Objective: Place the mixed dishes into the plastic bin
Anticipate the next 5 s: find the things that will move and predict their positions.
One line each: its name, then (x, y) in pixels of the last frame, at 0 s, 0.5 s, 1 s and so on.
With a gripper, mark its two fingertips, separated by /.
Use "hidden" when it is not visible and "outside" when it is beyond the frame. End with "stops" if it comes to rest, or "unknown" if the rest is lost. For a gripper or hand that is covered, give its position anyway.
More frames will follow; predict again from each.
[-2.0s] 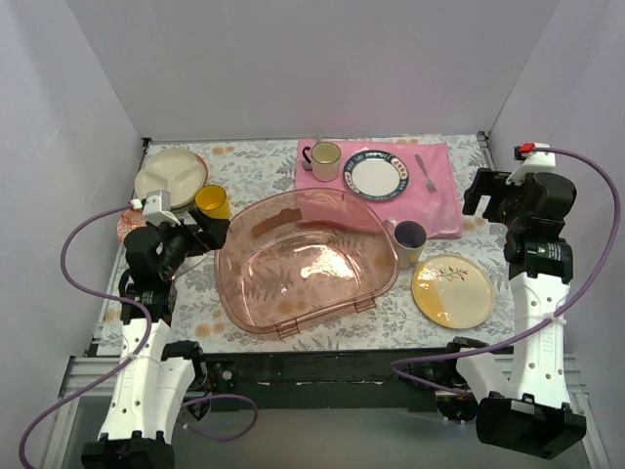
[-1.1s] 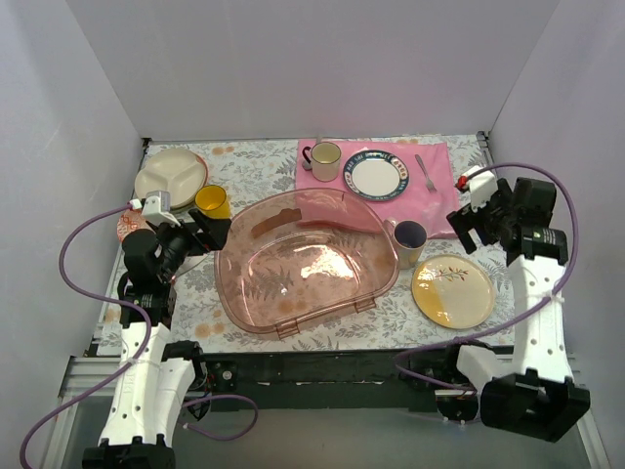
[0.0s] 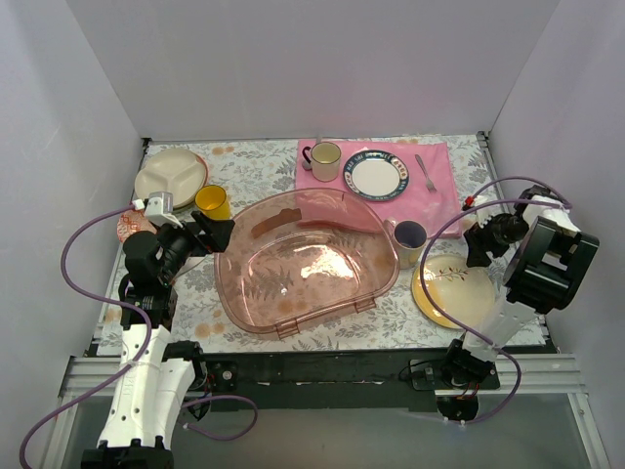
cream and yellow plate with twig motif: (453, 292) (453, 292) (453, 292) (455, 286) (457, 280) (459, 276) (461, 273) (462, 271) (462, 269) stops
robot's left gripper: (204, 222)/(233, 220) (204, 222)/(233, 220) (211, 224)/(239, 223) (242, 226)/(261, 225) (330, 227)/(348, 235) (389, 204)/(408, 214) (418, 207)/(429, 214) (430, 217)/(438, 222) (440, 225)/(448, 231) (441, 227)/(449, 236) (444, 230)/(451, 238)
robot's right gripper: (467, 264)/(478, 251) (463, 269)/(469, 259) (467, 261)/(467, 261) (472, 252)/(472, 252) (477, 243)/(477, 243) (477, 239)/(477, 239) (479, 235)/(479, 235) (478, 233)/(478, 233) (478, 231)/(478, 231) (477, 229)/(477, 229) (477, 226)/(477, 226)

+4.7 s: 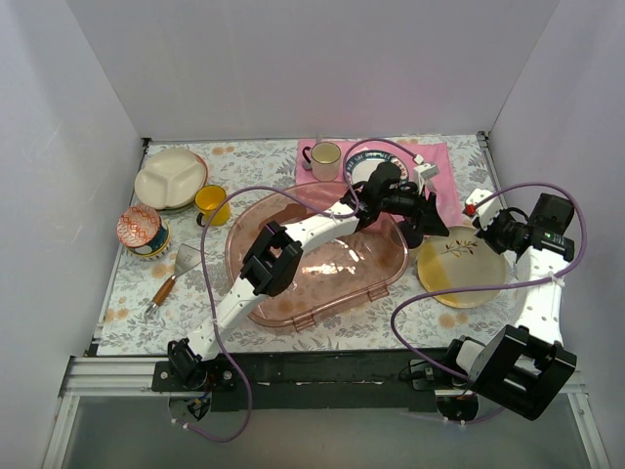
cream and yellow plate with twig motif: (463, 267) (463, 266) (464, 264) (473, 275) (479, 278) (479, 276) (469, 279) (469, 279) (471, 279) (473, 273) (470, 264)
translucent pink plastic bin: (316, 256) (316, 256) (316, 256) (316, 257) (310, 258) (304, 260) stops
robot's left gripper: (442, 228)/(449, 236) (444, 230)/(451, 238) (446, 232)/(450, 236) (452, 237)/(454, 240) (456, 245)/(458, 247) (437, 191)/(448, 198) (409, 191)/(434, 205) (376, 171)/(405, 185) (302, 221)/(326, 226) (299, 237)/(321, 235) (338, 251)/(356, 245)
robot's right gripper: (477, 228)/(477, 228) (477, 226)/(477, 226) (478, 225)/(478, 225) (477, 216)/(477, 216) (474, 224)/(474, 224) (475, 268)/(478, 266) (465, 279)/(470, 275) (461, 281)/(468, 274) (430, 308)/(442, 286) (437, 292)/(442, 285) (441, 288)/(441, 288)

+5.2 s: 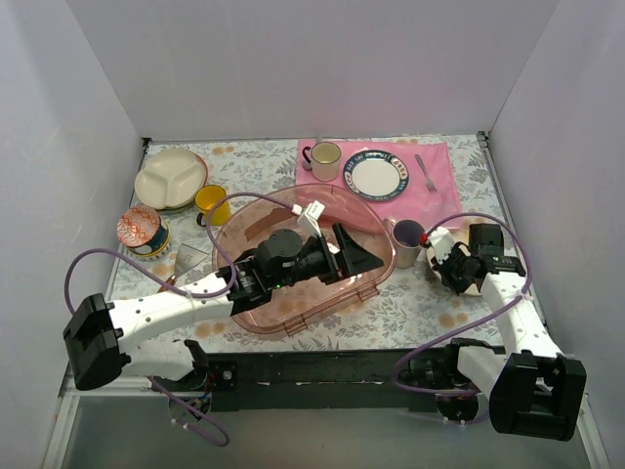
cream and yellow plate with twig motif: (467, 261) (468, 261) (467, 264) (463, 268) (464, 268) (469, 272) (473, 276) (472, 277) (467, 285) (463, 288) (472, 281)
translucent pink plastic bin: (304, 260) (304, 260) (304, 260) (304, 260) (301, 260) (292, 260) stops
robot's left gripper: (362, 270)/(383, 262) (394, 289)/(418, 276) (420, 279)/(445, 267) (429, 280)/(457, 268) (425, 280)/(455, 269) (421, 277)/(451, 266) (419, 278)/(446, 268) (424, 277)/(449, 268) (445, 269)/(450, 267) (437, 278)/(442, 276) (447, 270)/(451, 268)
robot's right gripper: (444, 282)/(444, 282) (448, 273)/(448, 273) (448, 273)/(448, 273) (448, 275)/(448, 275) (453, 275)/(453, 275) (455, 277)/(455, 277) (455, 280)/(455, 280) (452, 280)/(452, 280) (450, 283)/(450, 283) (457, 271)/(458, 270) (478, 236)/(499, 224)

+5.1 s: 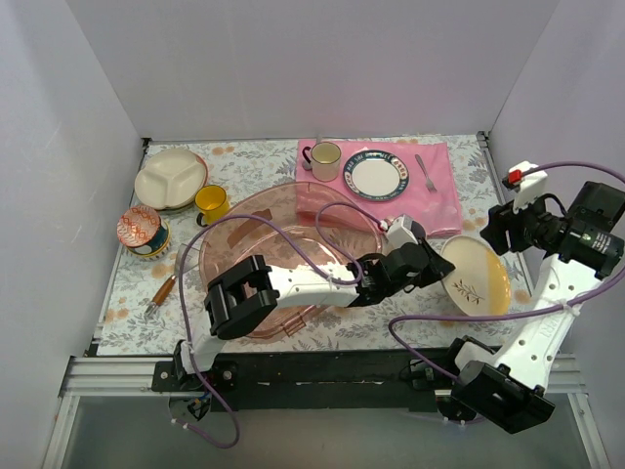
cream and yellow plate with twig motif: (475, 278) (473, 255) (409, 219) (349, 206) (304, 228) (297, 247) (299, 257) (299, 265) (305, 268) (314, 268) (318, 262)
robot's left gripper: (449, 267)/(453, 265) (441, 242)/(445, 240) (378, 211)/(381, 208) (310, 192)/(313, 190) (266, 221)/(270, 219) (273, 238)/(278, 236) (273, 247)/(277, 244) (275, 260)/(278, 257) (281, 262)/(284, 258) (286, 270)/(299, 257) (287, 264)/(311, 246)
robot's right gripper: (480, 231)/(502, 218) (469, 218)/(492, 202) (460, 220)/(482, 202) (443, 238)/(461, 223) (431, 250)/(448, 237) stops

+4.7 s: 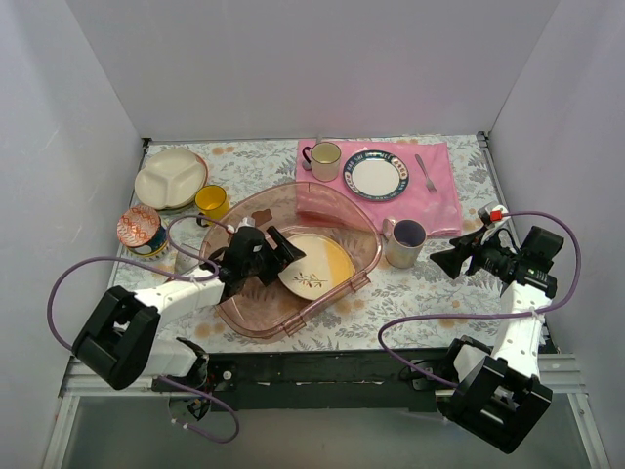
robot's left gripper: (287, 270)/(304, 254) (286, 254)/(313, 238) (279, 249)/(309, 238) (278, 228)/(308, 219) (240, 171)/(273, 161) (217, 167)/(250, 160) (205, 179)/(228, 174) (198, 178)/(216, 175) (199, 179)/(210, 177) (197, 176)/(205, 175) (199, 173)/(202, 173)

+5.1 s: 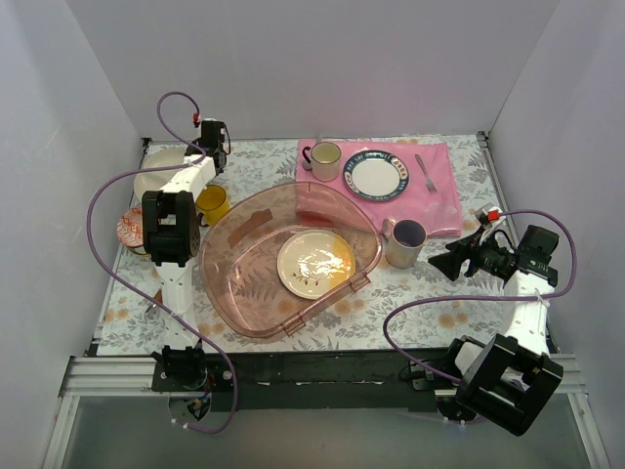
cream divided plate: (170, 178) (170, 174) (175, 165) (186, 155) (195, 140) (229, 136) (253, 140) (296, 178) (324, 200) (335, 215) (337, 210)
robot's left gripper: (199, 173)/(202, 173) (196, 163)/(199, 163) (195, 143)/(199, 143) (207, 140)/(211, 141) (215, 125)/(219, 125) (252, 127)/(255, 129) (271, 133)/(275, 135) (318, 181)/(321, 184) (347, 211)/(349, 214) (362, 224)/(364, 228) (371, 231)/(373, 235)
robot's right gripper: (429, 257)/(445, 245) (429, 258)/(445, 245) (429, 258)/(445, 245) (429, 258)/(445, 245) (429, 258)/(445, 245) (428, 258)/(444, 246) (428, 256)/(443, 243) (425, 218)/(435, 207) (384, 187)/(396, 187) (363, 192)/(378, 198) (368, 211)/(375, 214)

